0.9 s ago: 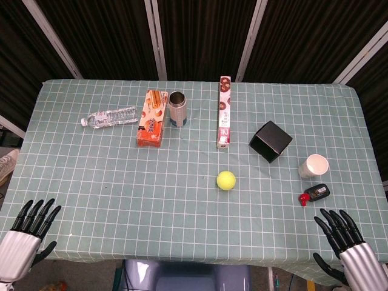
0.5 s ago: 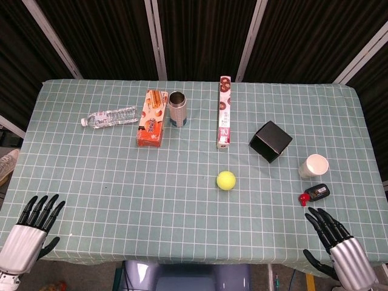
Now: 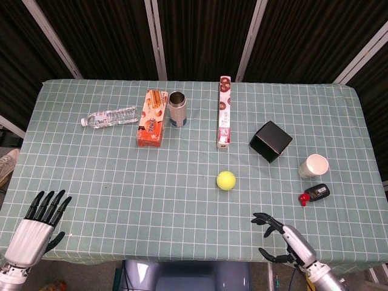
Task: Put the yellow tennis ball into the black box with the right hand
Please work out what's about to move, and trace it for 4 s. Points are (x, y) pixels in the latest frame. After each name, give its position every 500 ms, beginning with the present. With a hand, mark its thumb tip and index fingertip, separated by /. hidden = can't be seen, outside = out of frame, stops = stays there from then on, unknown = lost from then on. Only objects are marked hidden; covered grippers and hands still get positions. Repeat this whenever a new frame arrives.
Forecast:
yellow tennis ball: (226, 181) (226, 181) (226, 180) (232, 170) (245, 157) hidden hidden (273, 136) (273, 136)
black box: (270, 141) (270, 141) (270, 141) (270, 141) (270, 141) (272, 139) (278, 135) stops
left robot hand: (64, 233)/(70, 198) (61, 227)/(67, 191) (60, 222)/(65, 185) (61, 221)/(66, 184) (61, 221)/(66, 184) (62, 221)/(67, 183) (63, 221)/(68, 184) (64, 224)/(70, 187) (62, 230)/(69, 192)
right robot hand: (259, 249)/(264, 236) (227, 227)/(229, 223) (214, 207)/(217, 205) (222, 190)/(219, 188) (234, 173)/(231, 169) (247, 156)/(248, 152) (257, 151)/(260, 154) (257, 166)/(262, 154) (267, 190)/(270, 158)

